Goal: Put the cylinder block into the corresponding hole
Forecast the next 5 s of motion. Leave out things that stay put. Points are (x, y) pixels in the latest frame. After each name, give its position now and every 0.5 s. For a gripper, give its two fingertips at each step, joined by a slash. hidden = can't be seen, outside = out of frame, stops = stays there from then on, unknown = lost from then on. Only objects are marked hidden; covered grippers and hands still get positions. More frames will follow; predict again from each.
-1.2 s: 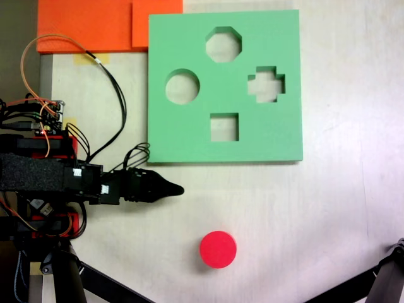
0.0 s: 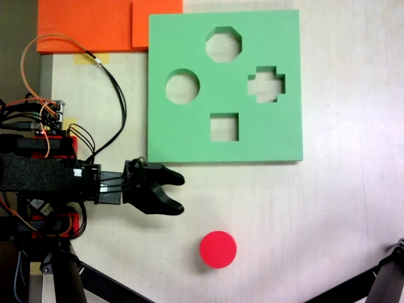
red cylinder block: (218, 249) (218, 249) (218, 249) (218, 249) (218, 249) (222, 248) (228, 235) (223, 176) (201, 99) (182, 75) (181, 76)
black robot gripper: (183, 181)/(182, 210) (188, 184)/(175, 228) (199, 192)/(167, 246) (219, 206)/(175, 261) (240, 224)/(194, 274) (245, 234)/(211, 277) (245, 218)/(227, 260) (233, 156)/(230, 201) (200, 78)/(219, 120) (176, 59)/(204, 93) (174, 60)/(202, 93)

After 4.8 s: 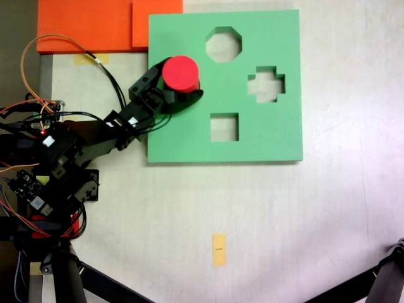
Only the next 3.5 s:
red cylinder block: (181, 75) (181, 76) (180, 77) (180, 84) stops
black robot gripper: (174, 59)/(202, 92) (173, 61)/(201, 93) (173, 62)/(201, 94) (163, 79)/(190, 129) (163, 88)/(188, 133) (202, 151)/(211, 161) (193, 167)/(198, 172) (184, 182)/(186, 183)

